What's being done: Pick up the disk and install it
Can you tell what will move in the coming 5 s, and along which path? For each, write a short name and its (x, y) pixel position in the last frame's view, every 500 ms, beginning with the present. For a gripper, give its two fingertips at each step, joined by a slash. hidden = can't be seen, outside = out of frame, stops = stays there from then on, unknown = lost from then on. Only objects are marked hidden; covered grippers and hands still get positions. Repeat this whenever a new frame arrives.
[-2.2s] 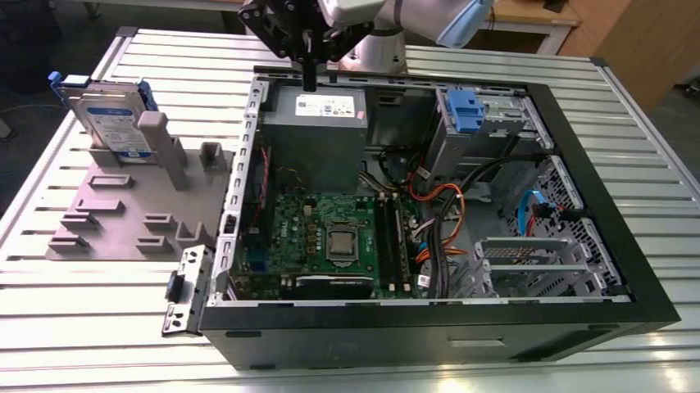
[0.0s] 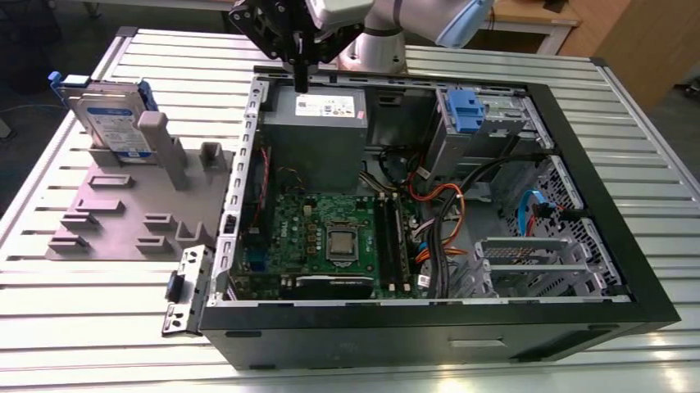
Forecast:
gripper: (306, 87)/(305, 87) (306, 87)/(305, 87) (304, 87)/(303, 87) (300, 87)/(299, 87) (299, 87)/(299, 87) (299, 86)/(298, 86) (297, 86)/(296, 86) stops

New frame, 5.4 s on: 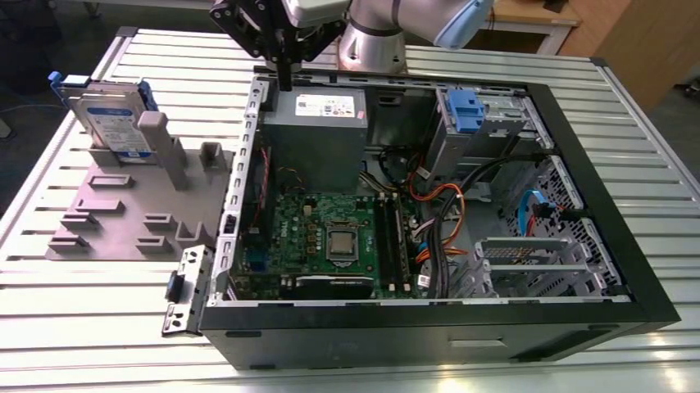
gripper: (291, 86)/(290, 85) (289, 85)/(289, 85) (288, 85)/(288, 85) (287, 85)/(287, 85) (286, 85)/(286, 85) (285, 85)/(285, 85) (283, 85)/(282, 85) (282, 85)/(282, 85) (280, 85)/(280, 85) stops

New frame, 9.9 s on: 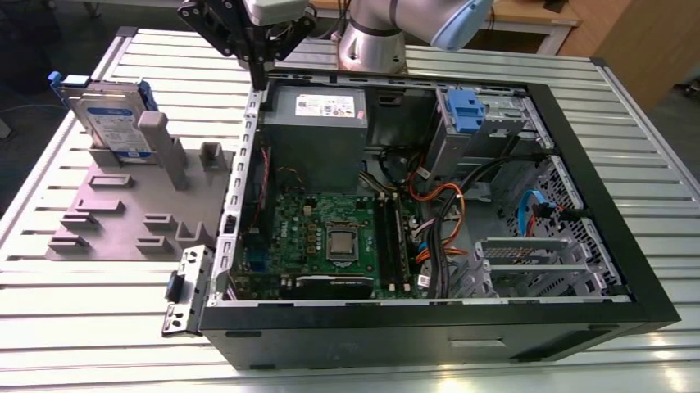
gripper: (265, 84)/(265, 84) (265, 84)/(264, 84) (265, 84)/(264, 84) (262, 84)/(261, 84) (259, 84)/(258, 84) (258, 84)/(258, 84) (257, 84)/(256, 84) stops

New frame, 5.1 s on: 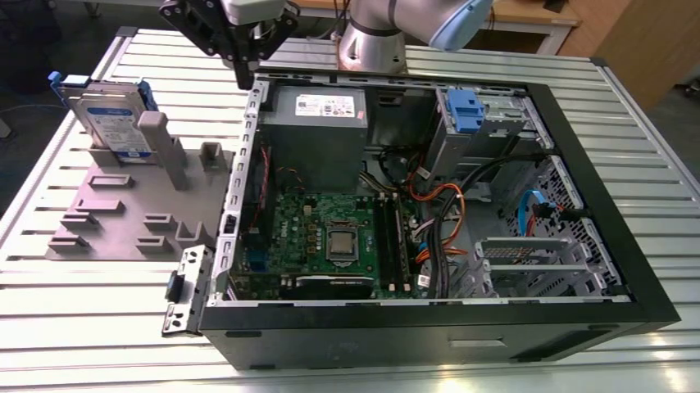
gripper: (251, 84)/(251, 84) (250, 84)/(249, 84) (249, 84)/(248, 84) (248, 84)/(247, 84) (244, 84)/(244, 84) (243, 84)/(243, 84) (242, 84)/(242, 84) stops

